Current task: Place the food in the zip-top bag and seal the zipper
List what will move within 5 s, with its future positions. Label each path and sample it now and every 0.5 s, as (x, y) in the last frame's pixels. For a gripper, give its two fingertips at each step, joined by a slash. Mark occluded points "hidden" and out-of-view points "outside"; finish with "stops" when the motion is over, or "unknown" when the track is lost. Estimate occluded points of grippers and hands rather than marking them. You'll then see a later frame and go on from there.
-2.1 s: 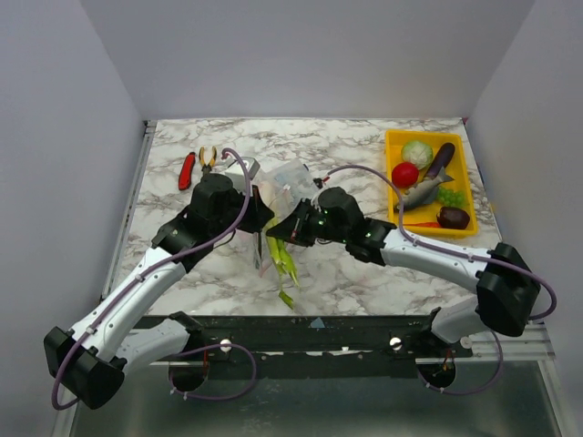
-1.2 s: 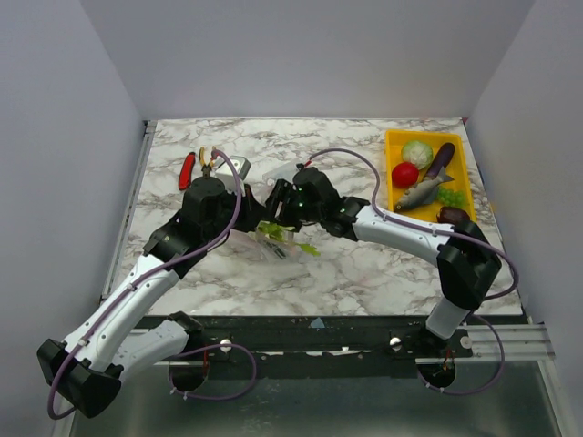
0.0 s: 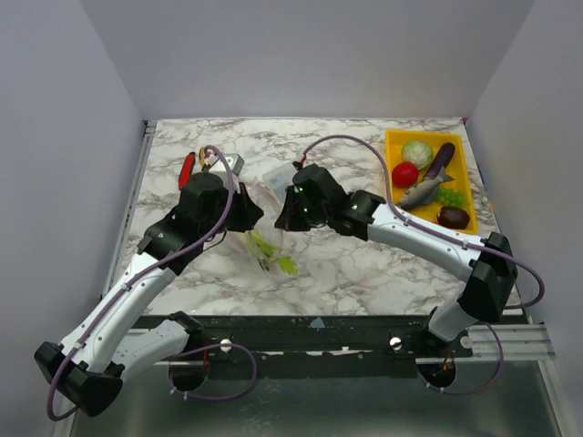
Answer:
clear zip-top bag: (253, 228) (246, 212) (239, 198) (235, 203) (240, 217) (244, 232) (246, 237) stops
green celery stalk: (266, 249) (262, 234) (255, 223) (242, 226) (243, 237) (244, 248) stops
robot's left gripper: (262, 211)/(262, 211) (229, 170)/(229, 170) (227, 183)/(227, 183) (218, 174)/(218, 174) (256, 195)/(257, 194) (261, 205)/(261, 205) (264, 208)/(264, 208) stops
robot's right gripper: (278, 223)/(278, 223) (264, 160)/(264, 160) (255, 176)/(255, 176) (256, 205)/(256, 205) (261, 213)/(261, 213) (287, 204)/(303, 205) (394, 179)/(409, 188) (434, 177)/(447, 191) (438, 170)/(448, 184) (434, 168)/(441, 179) (430, 175)/(432, 177)

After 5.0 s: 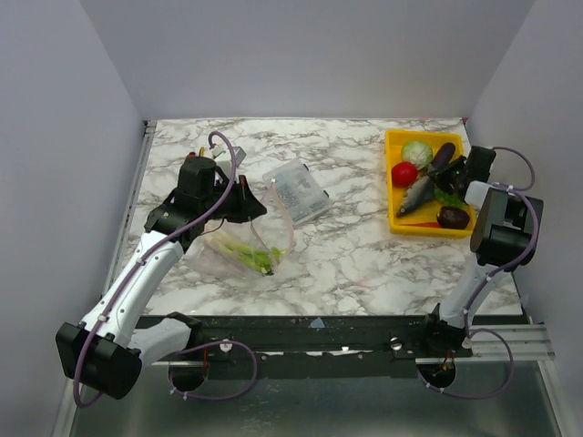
clear zip-top bag: (246, 237) (246, 237) (249, 237) (254, 240) (258, 250) stops
green celery stalk: (244, 252) (244, 252) (249, 254) (255, 261) (256, 269) stops
gray toy fish: (419, 193) (433, 181) (392, 177) (294, 202) (268, 233) (266, 243) (264, 256) (263, 258) (263, 257) (263, 255) (261, 250)
robot's left gripper: (266, 209)/(266, 209) (266, 209)/(266, 209) (268, 209)/(268, 209) (267, 216)/(267, 216) (265, 225)/(266, 225) stops
robot's right gripper: (431, 175)/(432, 177) (451, 158)/(452, 158) (402, 142)/(402, 142) (267, 194)/(267, 194) (251, 219)/(251, 219) (252, 235)/(246, 215) (267, 247)/(263, 222) (266, 256)/(261, 236) (257, 266)/(252, 251) (255, 263)/(255, 263) (254, 259)/(250, 244)

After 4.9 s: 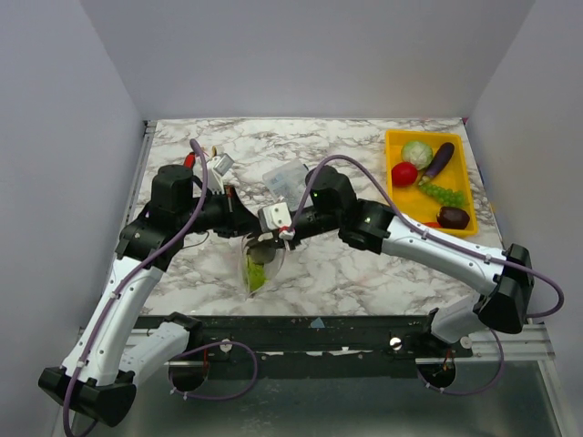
clear zip-top bag: (259, 249) (260, 239) (260, 233) (259, 230) (257, 229) (255, 229) (254, 229) stops
green celery stalk: (255, 269) (255, 259) (255, 253) (254, 249) (252, 249) (251, 249) stops
gray toy fish: (261, 250) (261, 249) (262, 241) (262, 236) (261, 236) (259, 236) stops
long purple eggplant: (439, 162) (439, 162) hidden hidden hidden hidden hidden hidden (398, 168) (335, 200) (301, 239)
robot's left gripper: (264, 223)/(264, 223) (260, 215)/(260, 215) (264, 205)/(264, 205) (264, 212)/(264, 212) stops
robot's right gripper: (249, 248)/(247, 239) (262, 258)/(263, 230) (306, 189)/(331, 177) (395, 166)/(419, 179) (426, 167)/(438, 177) (429, 168)/(441, 177) (425, 173)/(434, 179) (429, 162)/(436, 166) (390, 184)/(395, 189) (337, 220)/(341, 221) (297, 273)/(302, 273)

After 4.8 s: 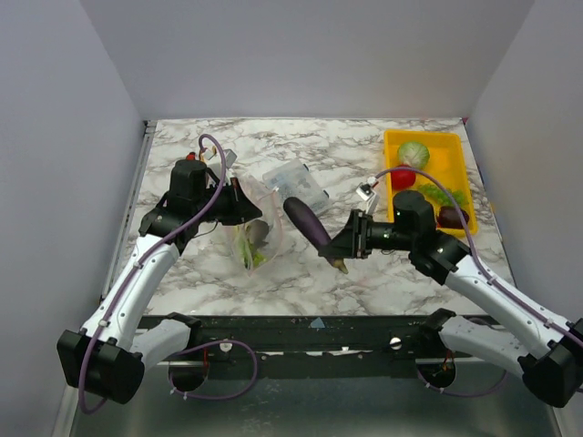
clear zip-top bag: (253, 225) (253, 224) (256, 224) (256, 224) (256, 225) (250, 223) (226, 213) (209, 207) (210, 217) (228, 232) (239, 233)
green celery stalk: (248, 247) (247, 246) (251, 247) (253, 248) (254, 249) (248, 247) (233, 239) (219, 234) (220, 242) (235, 255) (242, 256)
gray toy fish: (257, 233) (256, 232) (258, 233) (259, 234) (260, 234) (254, 233) (231, 222) (209, 218) (211, 226) (235, 234) (241, 235)
long purple eggplant: (312, 231) (288, 248) (272, 233) (260, 233) (250, 233) (243, 233) (217, 229) (196, 229) (196, 234) (217, 236) (226, 235)
robot's left gripper: (261, 211)/(261, 211) (260, 211)/(260, 211) (263, 210)/(263, 210) (263, 211)/(263, 211) (263, 211)/(263, 211) (262, 212)/(262, 212) (213, 185)/(213, 185) (191, 193)/(191, 193) (206, 182)/(206, 182) (243, 195)/(243, 195) (254, 203)/(254, 203)
robot's right gripper: (320, 251)/(323, 251) (293, 266)/(298, 267) (272, 245)/(279, 250) (267, 241)/(279, 245) (283, 253)/(295, 254) (269, 261)/(269, 261) (247, 224)/(247, 224) (240, 216)/(240, 216) (240, 235)/(240, 235) (257, 245)/(259, 244) (308, 210)/(326, 211)

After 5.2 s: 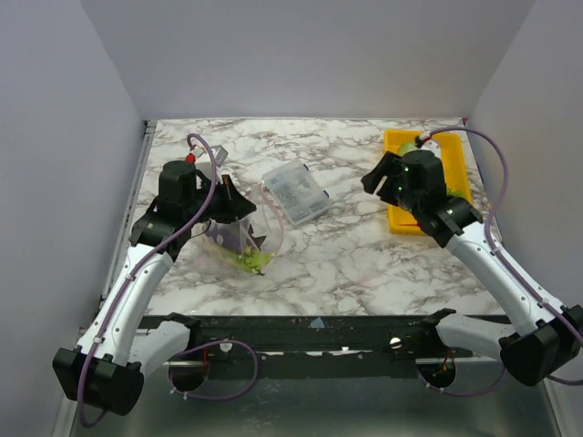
clear zip-top bag: (242, 233) (243, 236) (243, 236) (243, 236) (244, 236) (244, 236) (244, 236) (244, 236) (244, 236) (243, 237) (242, 245)
green grape bunch: (442, 194) hidden (441, 194) (440, 194) (437, 185) (433, 176) (410, 177) (363, 189) (289, 237) (265, 242) (261, 243)
robot's left gripper: (255, 205)/(255, 205) (258, 208)/(258, 209) (258, 208)/(258, 208) (258, 208)/(258, 209) (258, 209)/(258, 209) (258, 209)/(258, 209) (258, 209)/(259, 209) (259, 209)/(259, 209) (260, 210)/(260, 210) (260, 210)/(261, 210) (255, 218)/(255, 218)
robot's right gripper: (365, 178)/(385, 187) (418, 180)/(434, 196) (433, 177)/(441, 196) (434, 185)/(438, 203) (435, 191)/(435, 193) (440, 181)/(440, 181) (428, 158)/(428, 158) (367, 182)/(367, 182) (289, 243)/(289, 243) (269, 246)/(269, 246) (266, 243)/(266, 243)

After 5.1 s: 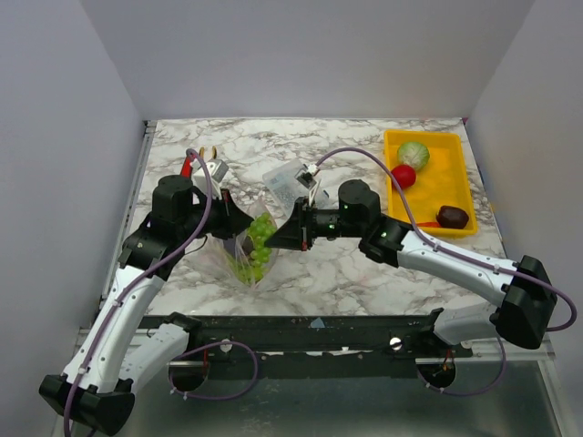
clear zip-top bag: (242, 247) (244, 247) (245, 247) (246, 246) (247, 238) (252, 232) stops
green celery stalk: (242, 268) (243, 268) (244, 268) (243, 266) (244, 260) stops
gray toy fish: (240, 245) (241, 246) (241, 247) (241, 246) (239, 239) stops
long purple eggplant: (233, 245) (233, 246) (232, 246) (231, 245) (230, 239) stops
robot's left gripper: (254, 219)/(254, 219) (249, 221)/(249, 221) (248, 222)/(248, 222) (253, 219)/(253, 219) (252, 210)/(252, 210) (262, 207)/(262, 207) (265, 210)/(265, 211) stops
robot's right gripper: (266, 243)/(266, 243) (257, 240)/(257, 240) (251, 237)/(264, 233) (273, 216)/(299, 211) (364, 184)/(392, 194) (416, 198)/(440, 217) (431, 200)/(455, 220) (418, 193)/(437, 217) (414, 209)/(429, 229) (416, 211)/(429, 227) (418, 199)/(433, 218)

